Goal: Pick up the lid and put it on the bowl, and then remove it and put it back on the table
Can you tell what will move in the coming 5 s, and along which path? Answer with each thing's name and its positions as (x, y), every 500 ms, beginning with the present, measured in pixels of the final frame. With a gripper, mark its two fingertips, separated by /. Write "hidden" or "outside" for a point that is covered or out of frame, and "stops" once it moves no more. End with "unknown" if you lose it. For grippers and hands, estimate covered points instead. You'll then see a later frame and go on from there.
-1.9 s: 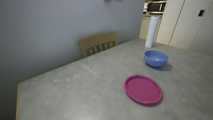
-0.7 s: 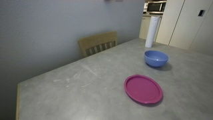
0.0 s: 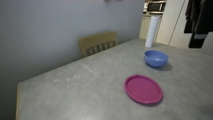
gripper: (187, 32)/(194, 45) (181, 31)/(182, 43) (160, 48)/(154, 62) (142, 68)/(134, 85) (141, 68)/(133, 85) (143, 72)/(129, 87) (141, 74)/(129, 86) (136, 83)/(124, 97) (136, 83)/(124, 97) (136, 83)/(125, 96) (138, 81)/(127, 94)

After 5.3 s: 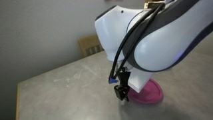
pink plastic lid: (143, 89) (145, 89) (146, 88) (144, 86) (144, 86) (152, 81) (155, 61) (149, 44) (149, 40) (154, 43) (159, 45)
gripper: (138, 86)/(127, 100) (137, 86)/(127, 99) (135, 89)/(130, 96) (133, 91)/(132, 93) (132, 90)/(130, 92) (141, 84)/(139, 86) (145, 65)/(144, 67) (139, 45)/(138, 47) (143, 36)/(142, 38) (150, 42)/(149, 43) (155, 44)/(155, 46)

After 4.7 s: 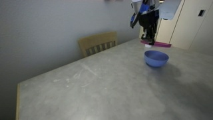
pink plastic lid: (156, 44) (161, 46) (159, 48) (157, 51) (156, 53) (158, 55) (160, 56) (160, 56) (160, 55) stops
gripper: (152, 43)/(151, 44) (157, 46)/(157, 47) (156, 51)/(155, 52) (152, 52)/(152, 54) (152, 56)/(152, 58) (153, 58)/(153, 59) (155, 59)/(154, 60) (155, 59)/(154, 60) (154, 58)/(154, 59) (153, 58)/(153, 59) (154, 56)/(151, 61)

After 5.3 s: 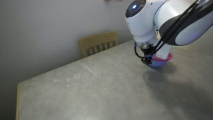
gripper: (154, 54)/(150, 63) (151, 51)/(145, 64) (148, 52)/(145, 64) (150, 48)/(150, 57) (155, 42)/(157, 48) (156, 42)/(158, 48) (156, 42)/(158, 48) (156, 42)/(158, 48) (156, 42)/(158, 48) (156, 42)/(158, 48) (157, 42)/(156, 48)

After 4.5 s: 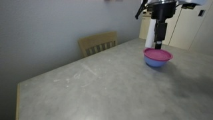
gripper: (156, 42)/(158, 48) (157, 42)/(157, 48) (159, 40)/(156, 47) (151, 45)/(146, 52) (151, 47)/(144, 53) (153, 49)/(145, 56) (150, 48)/(142, 55) (150, 53)/(142, 60) (152, 53)/(143, 60) (151, 55)/(144, 61) (149, 60)/(147, 63)

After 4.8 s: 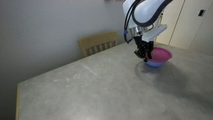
pink plastic lid: (158, 55) (158, 55) (158, 56) (158, 56) (157, 55) (156, 55) (150, 62) (142, 72) (138, 72) (134, 66) (130, 66)
gripper: (150, 58)/(146, 62) (149, 62)/(147, 64) (149, 62)/(148, 63) (149, 60)/(148, 61) (148, 58)/(147, 59) (148, 57)/(147, 58) (140, 61)/(139, 63) (131, 72)/(130, 74) (130, 77)/(129, 79) (131, 67)/(131, 68) (122, 73)/(121, 74)

